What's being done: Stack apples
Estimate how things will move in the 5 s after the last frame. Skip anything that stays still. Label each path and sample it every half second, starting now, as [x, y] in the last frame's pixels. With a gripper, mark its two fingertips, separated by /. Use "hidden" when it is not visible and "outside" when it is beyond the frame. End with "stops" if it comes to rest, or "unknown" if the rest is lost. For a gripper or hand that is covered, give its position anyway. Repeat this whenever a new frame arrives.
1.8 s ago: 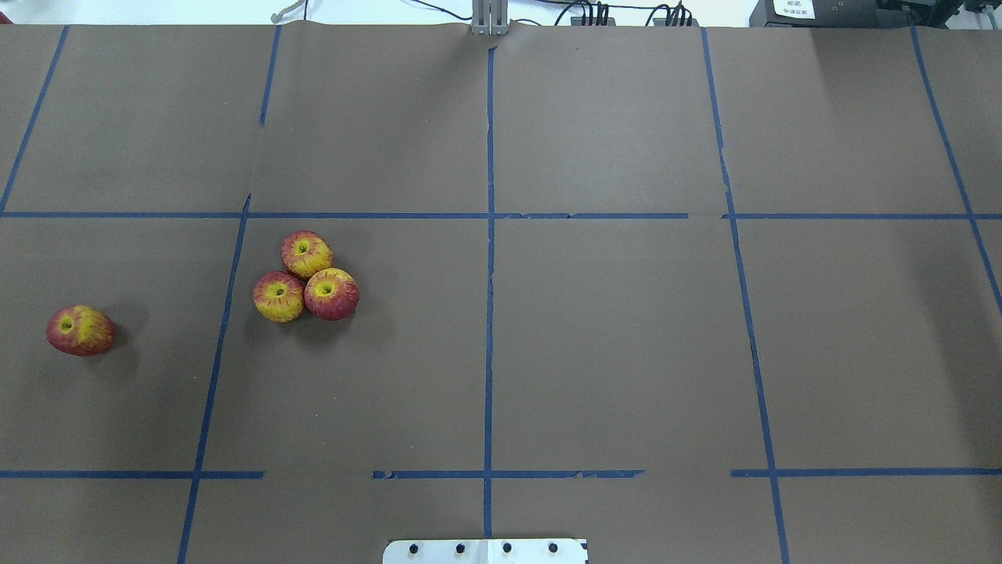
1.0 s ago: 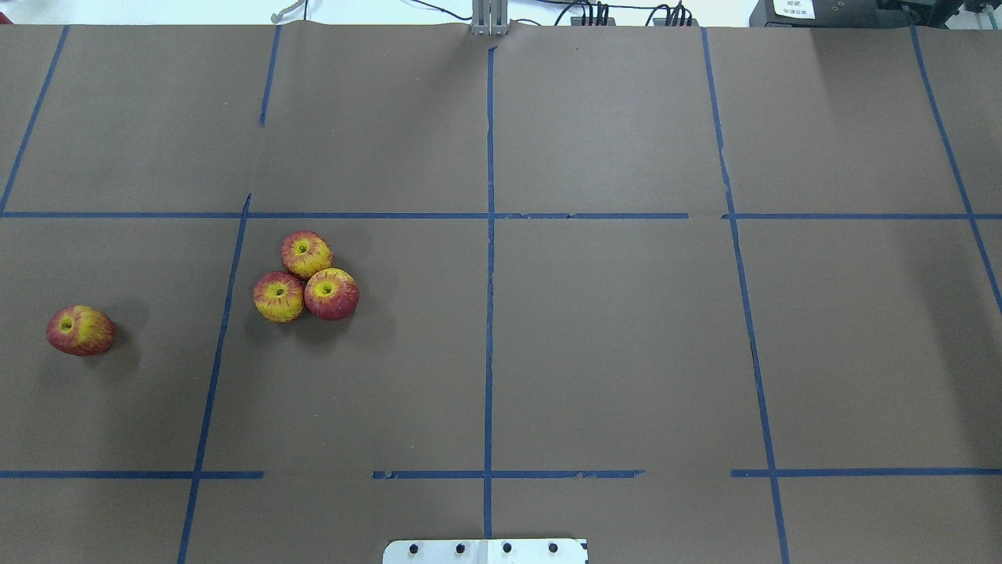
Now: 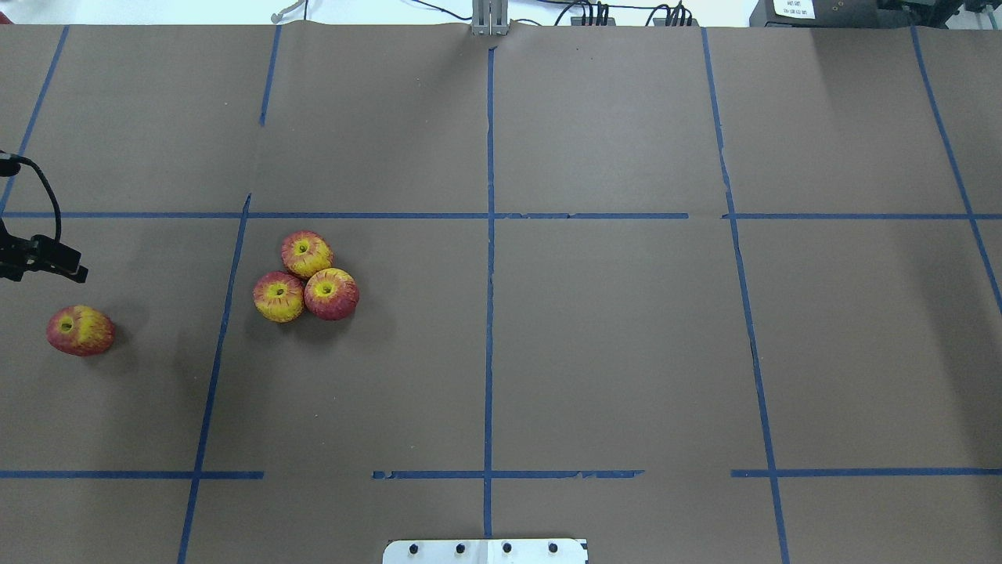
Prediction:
red and yellow apple: [80, 331] [80, 331] [80, 331] [80, 331] [83, 332] [141, 303] [217, 258] [260, 249] [283, 264] [286, 269] [288, 273]
robot's left gripper: [16, 271]/[76, 273] [35, 295]/[94, 298] [41, 309]/[99, 312] [51, 321]/[108, 325] [65, 332]/[108, 335] [125, 309]/[166, 311] [224, 247]/[267, 244] [261, 257]/[305, 255] [263, 266]/[307, 265] [267, 273]/[311, 272] [270, 277]/[314, 277]

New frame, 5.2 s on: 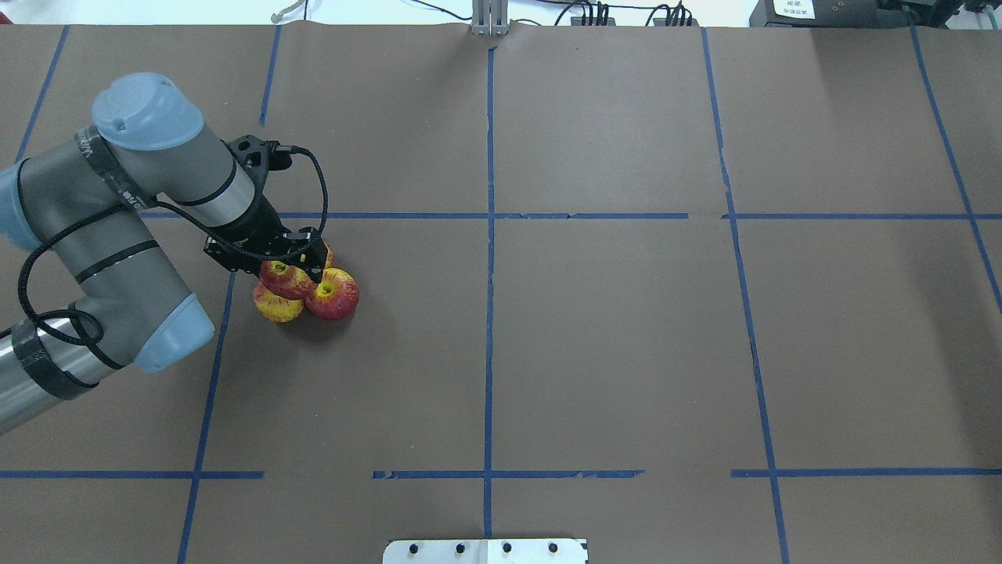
robot's left gripper: [271, 278]/[314, 277] [272, 273]/[315, 273] [272, 266]/[316, 266] [272, 266]/[316, 266] [272, 268]/[316, 268] [275, 277]/[319, 278] [264, 276]/[322, 277] [224, 239]/[288, 239] [90, 198]/[158, 203] outside outside

